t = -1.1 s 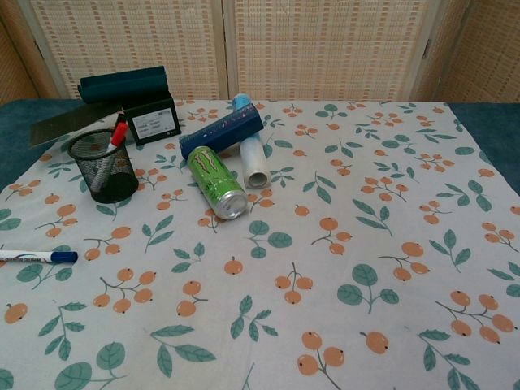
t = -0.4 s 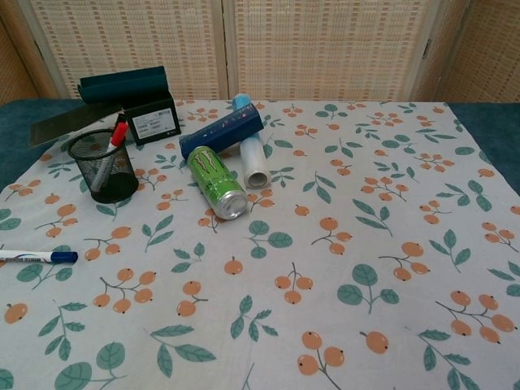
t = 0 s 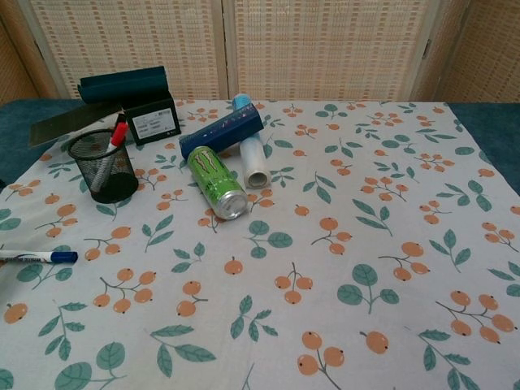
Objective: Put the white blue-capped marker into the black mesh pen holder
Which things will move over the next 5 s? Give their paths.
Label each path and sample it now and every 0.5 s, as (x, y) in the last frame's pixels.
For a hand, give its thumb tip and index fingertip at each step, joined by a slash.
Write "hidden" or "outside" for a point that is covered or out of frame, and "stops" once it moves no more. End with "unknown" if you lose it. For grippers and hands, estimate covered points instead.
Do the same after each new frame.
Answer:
white marker with blue cap: (33, 257) (33, 257) (33, 257) (32, 258) (29, 263) (25, 259) (34, 200) (77, 119) (110, 100) (110, 126) (109, 153)
left robot hand: outside (45, 263)/(74, 210) (41, 268)/(66, 230) (36, 273)/(55, 243) (35, 276)/(50, 256) (35, 266)/(46, 252) (44, 206)/(51, 190) (83, 119)/(85, 107) (114, 96)/(117, 91) (103, 106)/(113, 95) (81, 104)/(105, 75)

